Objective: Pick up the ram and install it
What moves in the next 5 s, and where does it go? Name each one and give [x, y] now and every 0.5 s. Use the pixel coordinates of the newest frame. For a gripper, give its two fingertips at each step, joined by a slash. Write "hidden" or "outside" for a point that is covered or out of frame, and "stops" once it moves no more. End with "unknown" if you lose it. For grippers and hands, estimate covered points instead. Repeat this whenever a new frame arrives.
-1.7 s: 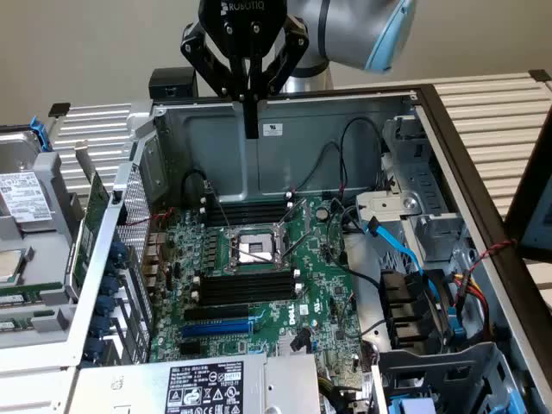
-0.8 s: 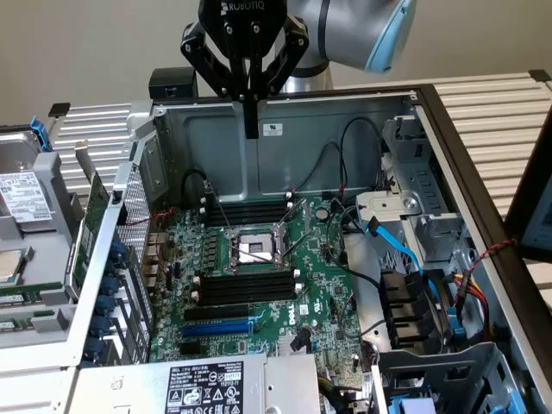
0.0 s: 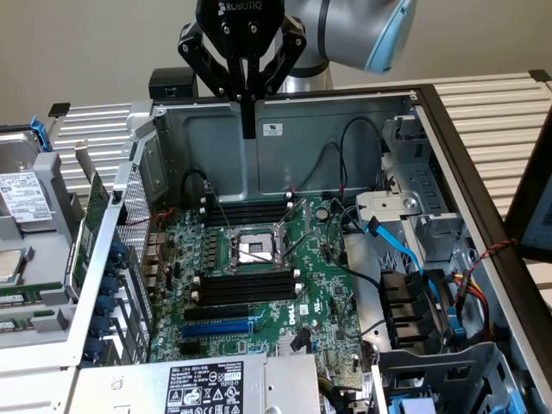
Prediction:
black Robotiq gripper: [247, 138]/[253, 138] [229, 136]/[235, 136] [210, 135]/[216, 135] [191, 135]/[197, 135] [167, 136]/[173, 136] [145, 138]/[151, 138] [125, 140]/[131, 140] [108, 143]/[114, 143] [88, 146]/[94, 146] [72, 149]/[78, 149] [63, 151]/[69, 151]

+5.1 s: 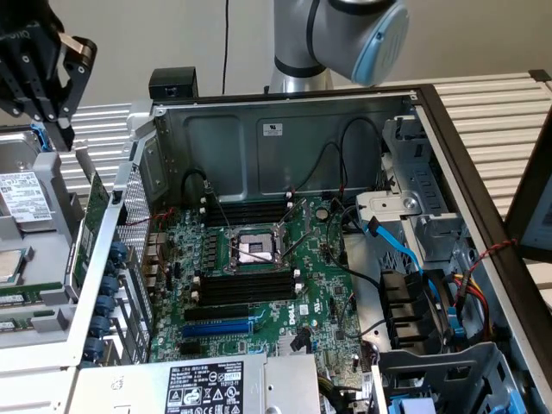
black Robotiq gripper: [61, 151]/[67, 151] [48, 157]/[54, 157] [35, 164]/[41, 164] [21, 172]/[27, 172] [8, 181]/[10, 181] [0, 186]/[0, 185] outside outside outside outside outside

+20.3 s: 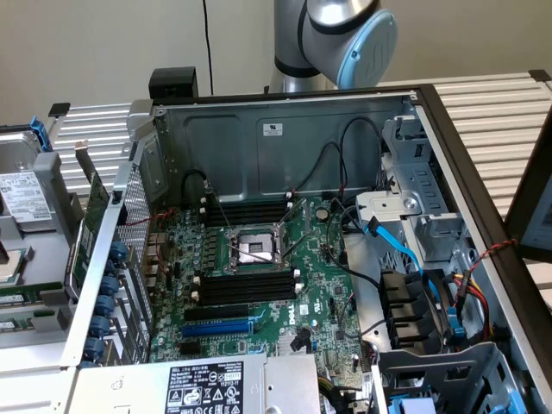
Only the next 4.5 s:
black Robotiq gripper: [0, 289]/[3, 263] [0, 296]/[5, 269] [0, 303]/[8, 276] [0, 310]/[10, 283] [3, 317]/[13, 290] [7, 324]/[16, 296] [10, 329]/[18, 301] [12, 332]/[20, 306] [14, 330]/[19, 312] [16, 328]/[18, 318]

